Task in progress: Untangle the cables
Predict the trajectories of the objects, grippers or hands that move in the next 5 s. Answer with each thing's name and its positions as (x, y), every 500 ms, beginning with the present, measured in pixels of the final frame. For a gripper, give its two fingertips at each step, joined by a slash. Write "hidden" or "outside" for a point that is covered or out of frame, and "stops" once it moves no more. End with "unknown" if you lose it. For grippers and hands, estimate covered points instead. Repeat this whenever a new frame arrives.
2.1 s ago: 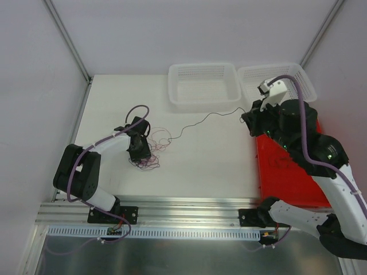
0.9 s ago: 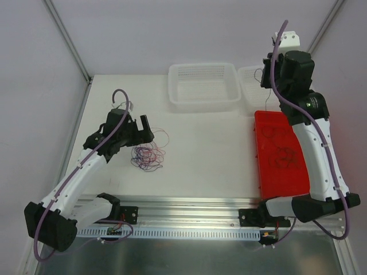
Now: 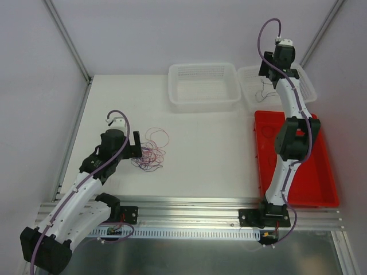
thin dark purple cable: (146, 160) (146, 160) (147, 160) (159, 161) (170, 163) (179, 164) (179, 164) (178, 161) (174, 152) (153, 139) (125, 125)
thin dark purple cable: (144, 156) (144, 156) (146, 156) (160, 156) (174, 156) (184, 157) (183, 157) (186, 156) (197, 150) (212, 150) (215, 152)
thin dark purple cable: (146, 156) (146, 156) (147, 156) (162, 156) (176, 156) (187, 156) (187, 156) (189, 155) (200, 150) (214, 150) (217, 151)
thin pink cable bundle: (153, 151) (153, 151) (154, 151) (169, 156) (185, 160) (196, 164) (196, 164) (199, 163) (212, 160) (219, 158) (221, 159)
robot's left gripper: (119, 147)/(140, 146) (125, 150)/(145, 150) (131, 155)/(149, 150) (168, 150)/(178, 151) (176, 146)/(193, 149) (160, 164)/(176, 162) (163, 171)/(176, 166) (172, 173)/(172, 173) (150, 151)/(151, 151) (111, 123)/(112, 123) (92, 102)/(92, 102)
robot's right gripper: (264, 70)/(277, 72) (240, 82)/(259, 82) (203, 144)/(219, 140) (208, 151)/(224, 146) (211, 147)/(228, 143) (194, 158)/(210, 155) (182, 159)/(197, 157) (190, 159)/(191, 158) (210, 149)/(210, 149) (226, 146)/(226, 146) (230, 151)/(230, 151)

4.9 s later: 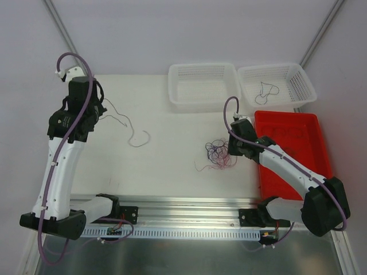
thin dark purple cable: (124, 125) (131, 122) (146, 130) (168, 135) (167, 137) (175, 134) (208, 85) (253, 71) (258, 86) (260, 92) (260, 92)
robot's left gripper: (94, 106)/(94, 106) (95, 90)/(96, 89) (136, 108)/(137, 108) (160, 117)/(161, 117) (165, 116)/(165, 116) (154, 119)/(158, 120) (133, 127)/(155, 132) (125, 145)/(146, 147) (126, 149)/(147, 152) (128, 151)/(149, 155) (137, 152)/(157, 156)
robot's right gripper: (229, 150)/(229, 150) (224, 154)/(231, 154) (206, 138)/(221, 133) (176, 140)/(187, 132) (168, 142)/(174, 139) (176, 136)/(176, 136) (219, 81)/(219, 81) (264, 55)/(264, 55) (280, 63)/(281, 64) (274, 75)/(287, 83) (236, 108)/(251, 113)

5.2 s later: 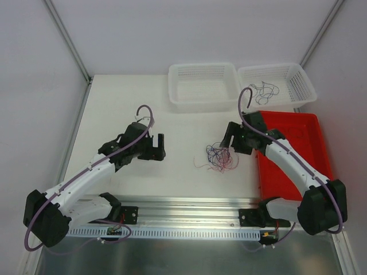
thin dark purple cable: (216, 155) (204, 158) (191, 162) (186, 165) (180, 160) (174, 148) (166, 140) (146, 136) (129, 123) (125, 117) (158, 133)
thin dark purple cable: (217, 154) (206, 157) (194, 161) (190, 164) (187, 162) (186, 155) (188, 150) stops
thin pink cable bundle: (222, 159) (213, 164) (203, 170) (201, 172) (199, 172) (200, 168) (199, 161) (204, 163) stops
robot's left gripper: (145, 152)/(165, 154) (153, 157)/(172, 156) (160, 158)/(178, 156) (173, 157)/(183, 156) (178, 158)/(179, 158) (148, 131)/(149, 131) (131, 122)/(132, 122) (124, 113)/(125, 113) (98, 85)/(99, 85) (117, 88)/(118, 88) (143, 105)/(143, 105)
robot's right gripper: (221, 145)/(235, 150) (218, 156)/(224, 158) (202, 161)/(202, 161) (195, 164)/(195, 164) (195, 164)/(195, 164) (204, 159)/(204, 159) (202, 149)/(203, 148) (214, 161)/(217, 160) (218, 161)/(220, 161) (210, 149)/(221, 146) (191, 145)/(201, 138)

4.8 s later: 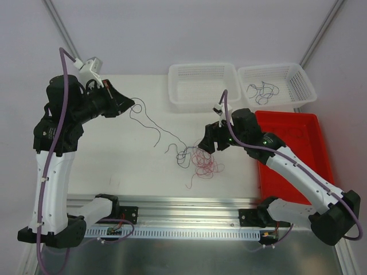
thin dark purple cable: (157, 131) (161, 137) (159, 138) (162, 139) (162, 140) (190, 121) (234, 97) (262, 81) (263, 93) stops
robot's left gripper: (134, 101)/(134, 101) (154, 108)/(154, 108) (153, 109)/(154, 109) (152, 109)/(153, 109) (145, 112)/(145, 112) (140, 135)/(144, 135) (131, 138)/(151, 140) (131, 147)/(151, 150) (133, 149)/(152, 151) (136, 150)/(155, 152) (145, 154)/(162, 156)
robot's right gripper: (199, 145)/(210, 139) (176, 148)/(185, 141) (169, 149)/(174, 144) (164, 150)/(170, 144) (170, 148)/(170, 148) (199, 107)/(199, 107) (247, 79)/(247, 79) (279, 53)/(279, 53) (277, 67)/(286, 70) (261, 92)/(274, 96) (212, 152)/(224, 152)

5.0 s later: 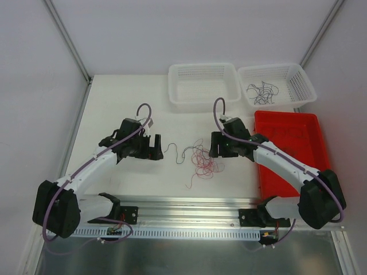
thin dark purple cable: (188, 152) (188, 152) (187, 153) (180, 152) (159, 146) (136, 141) (107, 126) (85, 121) (108, 130) (123, 145) (125, 149)
thin pink cable bundle: (204, 163) (204, 163) (204, 163) (204, 163) (207, 163) (209, 163) (209, 162) (211, 163) stops
robot's left gripper: (146, 154)/(163, 156) (158, 154)/(173, 151) (170, 153)/(180, 150) (168, 150)/(169, 149) (123, 126)/(124, 126) (76, 106)/(77, 106) (43, 84)/(43, 83) (18, 70)/(19, 70) (71, 92)/(72, 92) (94, 111)/(95, 111) (97, 115)/(98, 114)
robot's right gripper: (210, 154)/(222, 154) (203, 159)/(214, 158) (201, 161)/(212, 160) (207, 164)/(207, 164) (219, 162)/(219, 162) (221, 162)/(221, 162) (224, 162)/(224, 162) (228, 162)/(228, 162) (219, 152)/(227, 151) (193, 148)/(202, 141) (189, 153)/(195, 147)

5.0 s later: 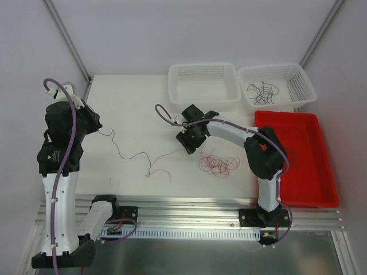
thin dark purple cable: (126, 150) (122, 148) (122, 135) (80, 148) (83, 149) (125, 134) (152, 146) (161, 155) (159, 156) (160, 153) (171, 136)
thin pink cable bundle: (213, 164) (213, 162) (222, 153) (229, 152) (229, 154) stops
robot's left gripper: (97, 115)/(98, 114) (90, 115)/(91, 115) (61, 119)/(62, 118) (52, 122)/(53, 121) (71, 117)/(72, 117) (106, 103)/(107, 103) (124, 102)/(125, 102) (119, 132)/(132, 126) (106, 154)/(125, 146) stops
robot's right gripper: (189, 153)/(195, 147) (197, 150)/(197, 150) (231, 118)/(231, 118) (248, 119)/(248, 119) (237, 117)/(237, 117) (203, 142)/(216, 138) (166, 139)/(176, 129) (158, 146)/(171, 138) (152, 162)/(163, 156) (163, 157)/(163, 157) (192, 94)/(192, 94)

